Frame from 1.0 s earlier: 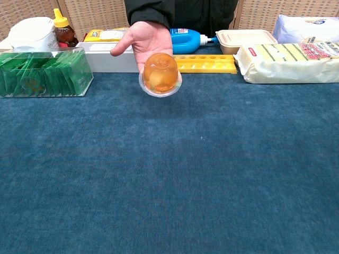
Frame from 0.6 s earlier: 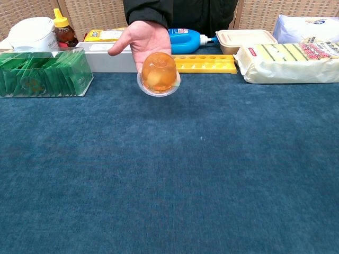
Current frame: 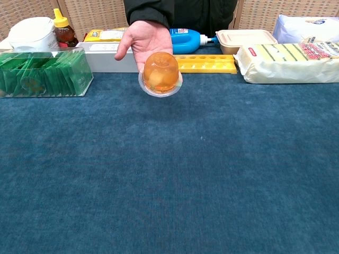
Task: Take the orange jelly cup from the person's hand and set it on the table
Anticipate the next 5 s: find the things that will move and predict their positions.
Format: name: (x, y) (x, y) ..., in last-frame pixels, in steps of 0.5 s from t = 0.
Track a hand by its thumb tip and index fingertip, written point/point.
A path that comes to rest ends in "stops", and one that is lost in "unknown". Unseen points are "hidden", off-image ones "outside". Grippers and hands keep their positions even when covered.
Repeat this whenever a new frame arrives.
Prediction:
orange jelly cup: (160, 75) (161, 71) (160, 70) (157, 68) (151, 66) (135, 66) (103, 83) (102, 87) (110, 98) stops
human hand: (117, 58)/(145, 83) (119, 55)/(146, 80) (119, 53)/(145, 79) (116, 51)/(142, 77) (110, 50)/(142, 75) (104, 43)/(146, 66) (100, 31)/(144, 55) (99, 24)/(143, 47) (99, 15)/(145, 40) (103, 7)/(147, 38) (106, 12)/(147, 38)
silver robot hand: outside (148, 91)/(178, 14) (168, 88)/(190, 23) (164, 83)/(175, 45) (159, 76)/(166, 46) (141, 77)/(150, 45) (107, 91)/(115, 65) (106, 92)/(111, 64) (108, 95)/(119, 42) (83, 81)/(100, 9) outside

